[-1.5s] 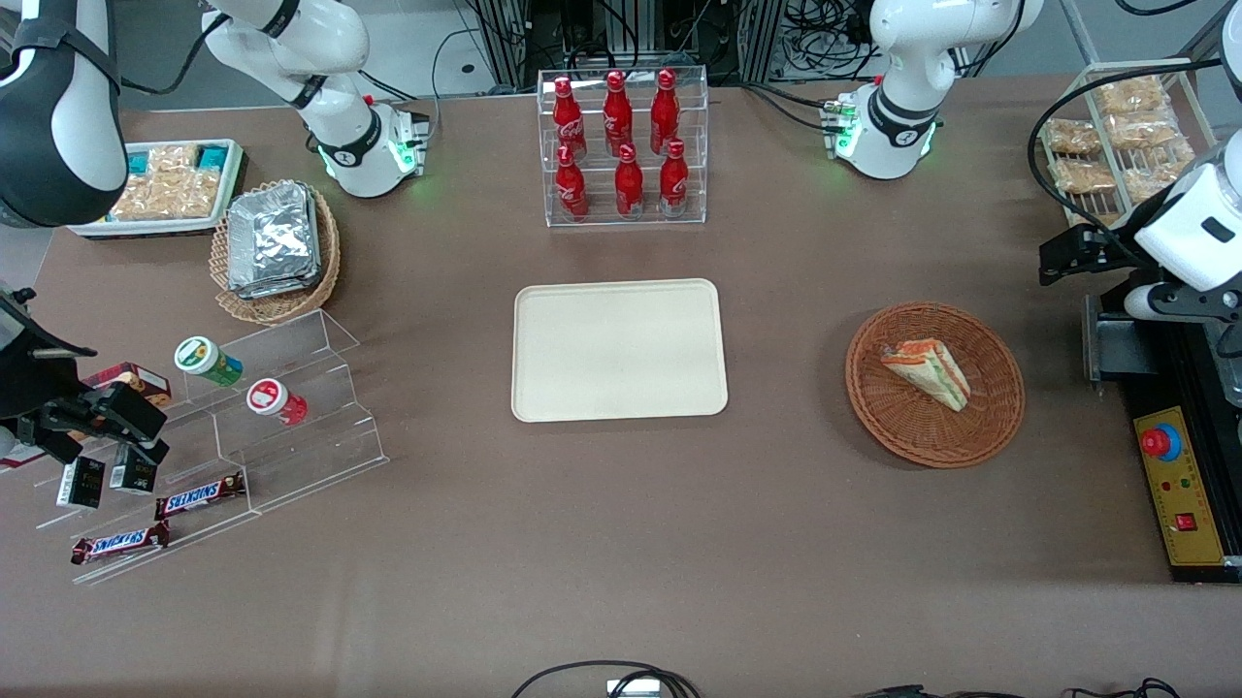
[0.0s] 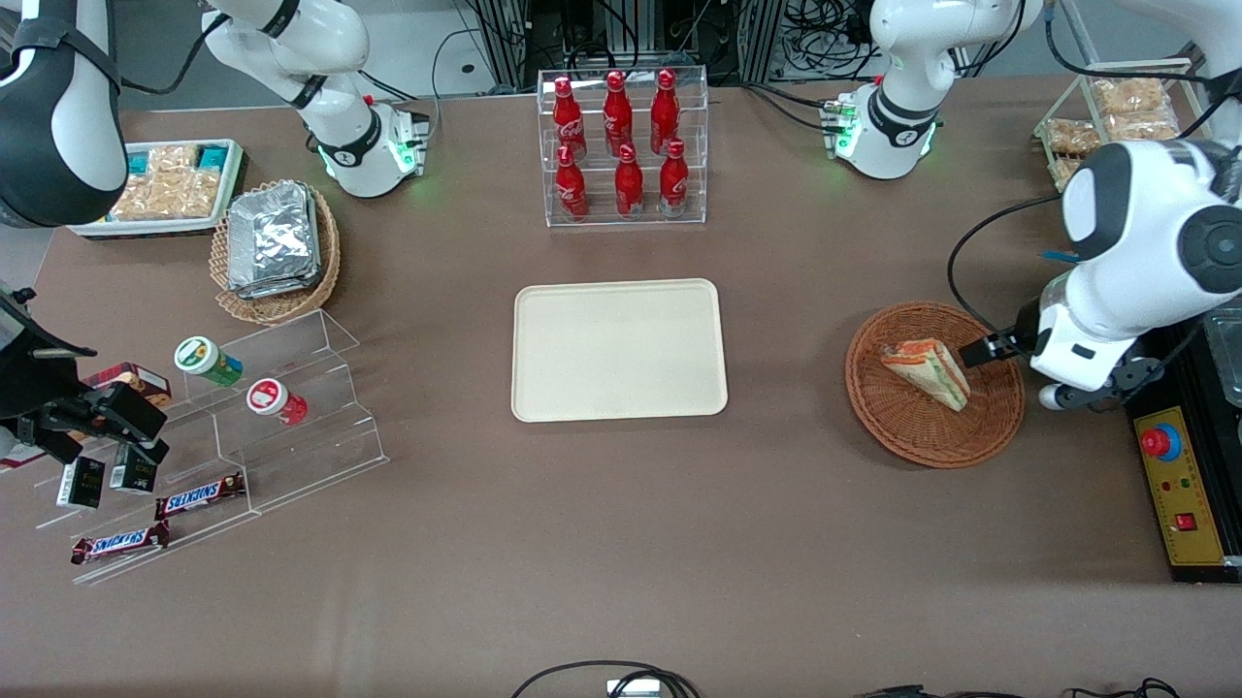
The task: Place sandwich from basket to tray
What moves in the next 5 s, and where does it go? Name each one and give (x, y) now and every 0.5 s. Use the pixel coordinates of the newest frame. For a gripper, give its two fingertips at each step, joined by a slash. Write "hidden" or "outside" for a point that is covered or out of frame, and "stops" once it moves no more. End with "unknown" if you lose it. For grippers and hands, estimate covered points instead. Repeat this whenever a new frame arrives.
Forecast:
wrapped triangular sandwich: (930, 372) (930, 372) (930, 372) (933, 371) (937, 370) (941, 369) (905, 366) (812, 356) (726, 331) (684, 330) (671, 330)
gripper: (969, 361)/(1027, 341) (931, 376)/(976, 346) (919, 379)/(960, 345) (909, 382)/(947, 347) (914, 374)/(934, 357) (939, 368)/(951, 358) (904, 354)/(915, 348) (798, 319)/(808, 318) (703, 297)/(713, 298) (667, 309)/(675, 310) (664, 316)/(676, 317)

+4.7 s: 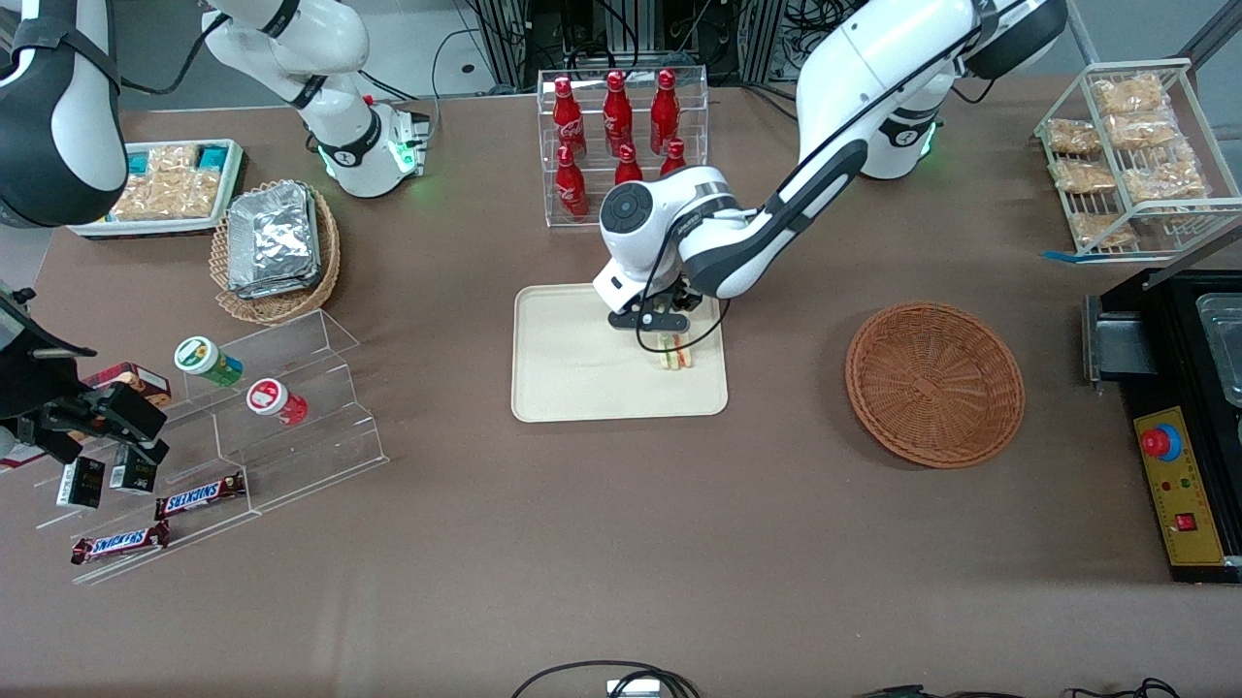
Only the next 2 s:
gripper: (668, 313)/(676, 313) (659, 317)/(680, 318) (665, 358)/(719, 349) (776, 416)/(833, 387) (885, 391)/(952, 369)

